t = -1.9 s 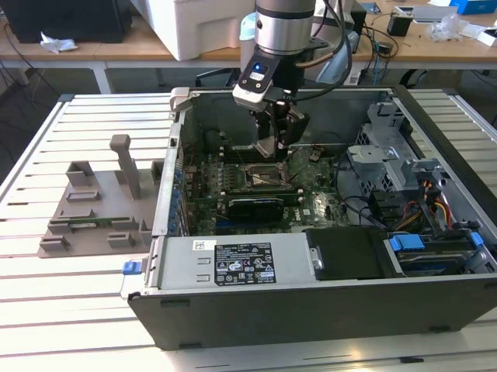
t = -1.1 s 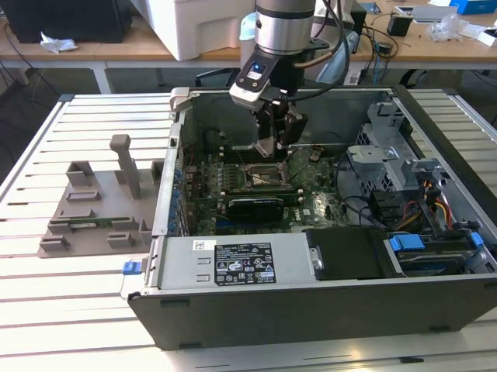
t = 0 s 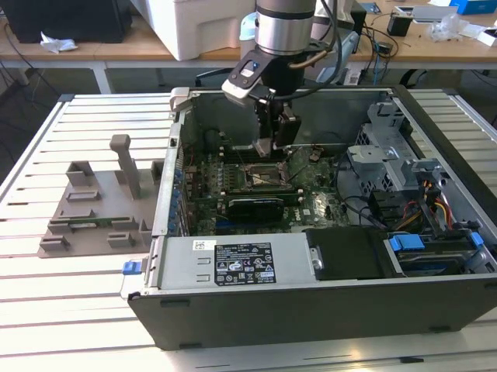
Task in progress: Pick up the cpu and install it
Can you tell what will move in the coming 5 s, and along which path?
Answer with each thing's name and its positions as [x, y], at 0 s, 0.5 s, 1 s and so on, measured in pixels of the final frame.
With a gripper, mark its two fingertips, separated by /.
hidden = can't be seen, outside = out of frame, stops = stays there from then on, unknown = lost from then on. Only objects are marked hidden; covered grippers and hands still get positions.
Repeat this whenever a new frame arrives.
square silver CPU: [267, 146] [267, 146] [267, 146] [267, 146] [267, 147] [268, 150] [269, 154] [268, 157] [268, 160] [267, 163] [266, 166]
gripper: [274, 157]/[266, 142] [273, 158]/[266, 142] [273, 158]/[266, 142] [272, 158]/[267, 142] [271, 158]/[267, 142] [272, 159]/[269, 144] [273, 164]/[269, 149] [272, 167]/[269, 152] [271, 170]/[268, 155] [271, 174]/[267, 159] [270, 179]/[267, 164]

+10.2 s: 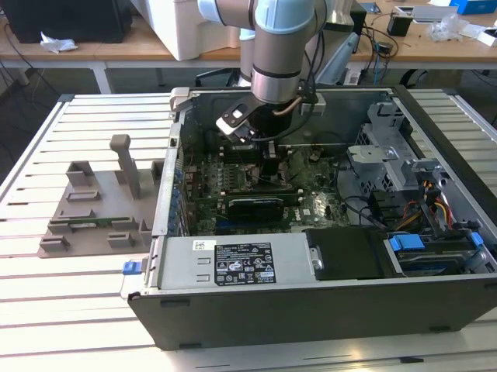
gripper: [264, 182]/[261, 168] [264, 182]/[261, 168] [264, 183]/[261, 169] [264, 183]/[261, 169] [264, 183]/[261, 168] [265, 182]/[261, 166] [265, 172]/[262, 157] [264, 164]/[263, 156] [264, 150]/[264, 150] [265, 143]/[265, 143] [265, 141]/[265, 141]

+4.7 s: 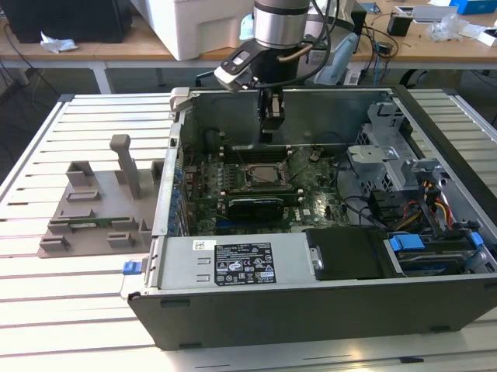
gripper: [265, 141]/[265, 141] [265, 141]/[265, 141] [265, 141]/[265, 141] [270, 141]/[270, 141] [280, 141]/[280, 141] [301, 141]/[300, 141] [311, 145]/[311, 145] [315, 151]/[315, 150] [314, 154]/[314, 154] [312, 153]/[312, 153] [306, 153]/[306, 153]

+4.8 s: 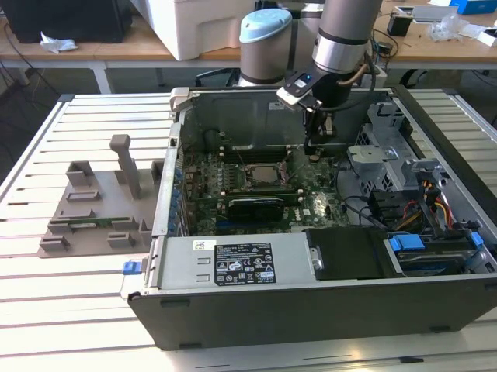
metal CPU socket retention plate: [286, 165] [285, 165] [283, 164] [282, 164] [281, 164] [269, 172] [265, 175] stops
gripper: [309, 153]/[309, 153] [302, 153]/[302, 153] [296, 154]/[296, 153] [293, 154]/[293, 153] [291, 154]/[291, 153] [287, 154]/[287, 154] [278, 157]/[278, 157] [257, 165]/[257, 164] [254, 168]/[254, 168] [252, 170]/[252, 170] [251, 170]/[250, 170]

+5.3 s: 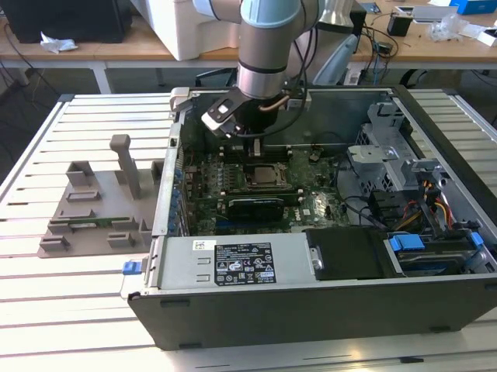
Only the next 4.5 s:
gripper: [248, 171]/[248, 171] [248, 172]/[248, 172] [248, 172]/[248, 172] [249, 170]/[249, 170] [248, 173]/[248, 172] [248, 172]/[248, 172] [249, 174]/[249, 174] [261, 172]/[261, 171] [270, 171]/[270, 171] [272, 164]/[272, 163]

